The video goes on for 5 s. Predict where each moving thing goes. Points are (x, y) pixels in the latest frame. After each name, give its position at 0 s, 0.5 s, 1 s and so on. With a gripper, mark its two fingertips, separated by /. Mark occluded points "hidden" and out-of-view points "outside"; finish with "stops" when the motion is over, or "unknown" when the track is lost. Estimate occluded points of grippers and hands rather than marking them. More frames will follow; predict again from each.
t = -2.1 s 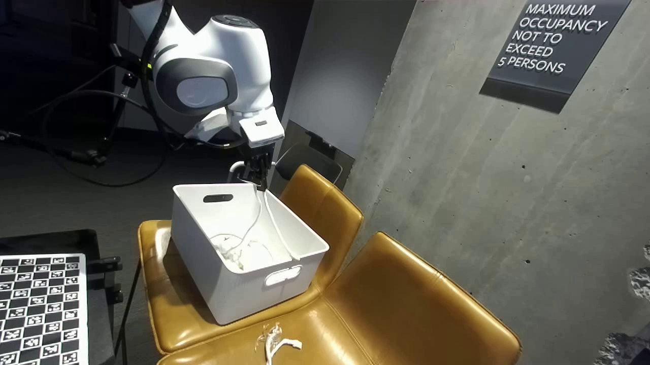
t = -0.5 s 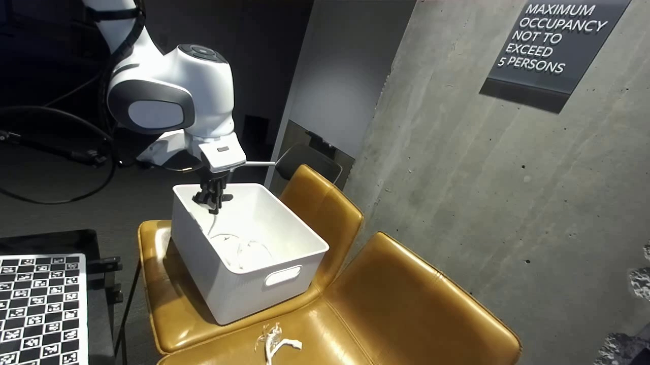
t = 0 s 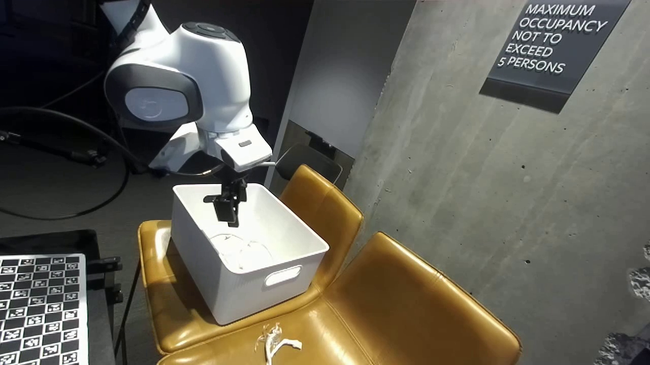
long white rope with frayed ends: (270, 348) (270, 348) (270, 348) (270, 348) (270, 348) (270, 348) (270, 348) (271, 349) (271, 350) (272, 352) (300, 321)
gripper: (234, 225)/(241, 202) (266, 302)/(273, 254) outside/(341, 308) outside outside outside outside outside outside outside (312, 287)/(311, 283)

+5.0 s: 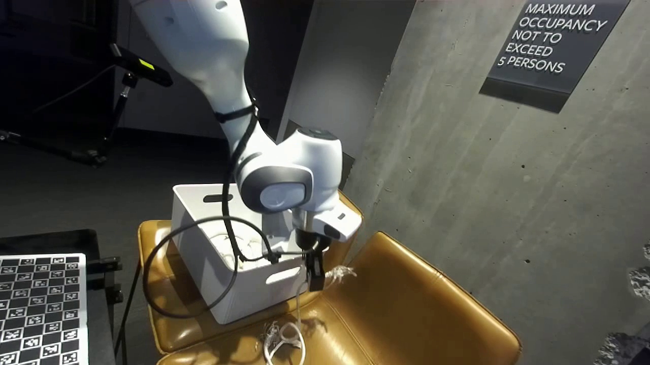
long white rope with frayed ends: (300, 321) (289, 267) (280, 221) (274, 185) (274, 183) (267, 179) (238, 239) (237, 249) (237, 249) hidden hidden
gripper: (312, 287)/(311, 283) (285, 211)/(285, 209) (268, 147)/(267, 146) (284, 105)/(283, 104) (294, 111)/(293, 110) (274, 103)/(273, 102) (257, 154)/(255, 150) (244, 199)/(239, 185) (269, 256)/(267, 224) (299, 358)/(301, 306) outside

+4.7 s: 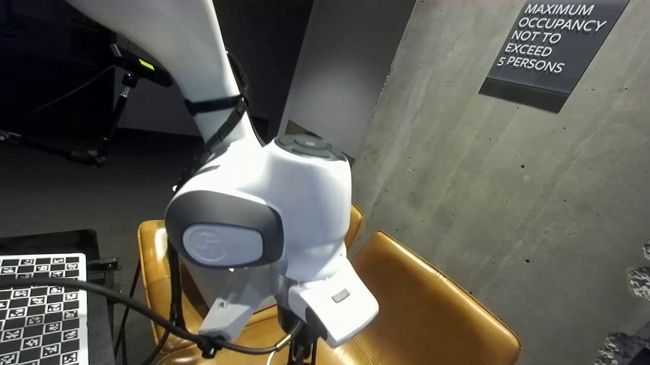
short white rope: (279, 352) hidden hidden hidden hidden hidden (312, 356) (321, 287) (315, 203) (244, 156) (223, 176)
gripper: outside/(309, 340) outside outside outside outside outside outside (352, 239)/(353, 236) (322, 145)/(321, 143) (267, 109)/(267, 108) (255, 141)/(255, 139)

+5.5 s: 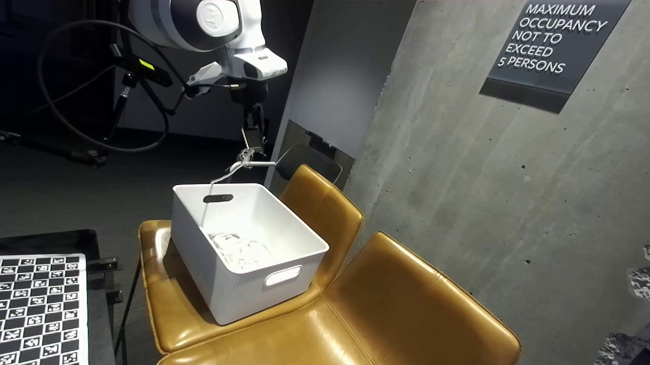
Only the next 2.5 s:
short white rope: (222, 179) (243, 204) (252, 225) (244, 244) (240, 252) (240, 252)
gripper: (260, 153)/(260, 151) (288, 158)/(288, 156) (274, 172)/(274, 170) (262, 173)/(262, 169) (257, 176)/(256, 159) (220, 179)/(225, 155)

